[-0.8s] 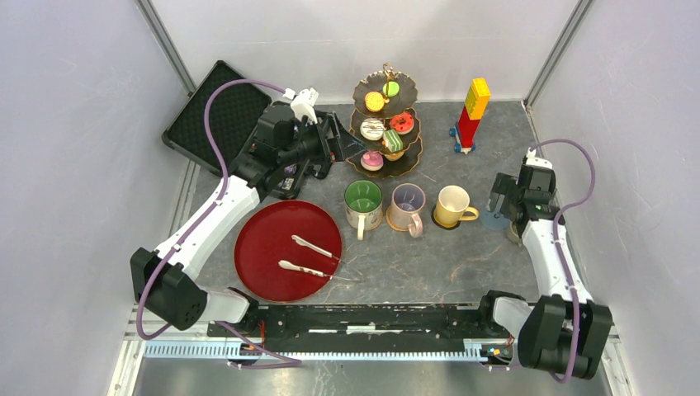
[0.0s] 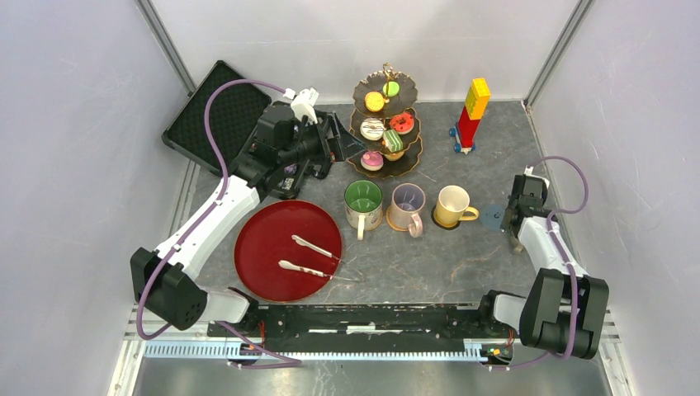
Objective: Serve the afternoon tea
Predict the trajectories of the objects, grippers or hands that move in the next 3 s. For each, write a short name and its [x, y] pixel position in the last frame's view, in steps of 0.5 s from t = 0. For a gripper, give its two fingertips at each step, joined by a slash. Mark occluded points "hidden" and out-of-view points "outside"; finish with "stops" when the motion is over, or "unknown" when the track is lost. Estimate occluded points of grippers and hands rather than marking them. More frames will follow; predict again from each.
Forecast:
small grey cup: [517, 233] hidden [500, 211] stops
robot's left gripper: [344, 149]/[365, 146] [345, 148]/[366, 145] [345, 148]/[366, 145] [345, 148]/[366, 145] [338, 144]/[361, 142] [318, 129]/[342, 133] [244, 109]/[272, 123]
robot's right gripper: [515, 230]/[515, 230] [509, 206]/[509, 206] [491, 208]/[491, 208] [486, 208]/[494, 207] [486, 168]/[521, 166] [480, 143]/[519, 131] [489, 157]/[533, 141]

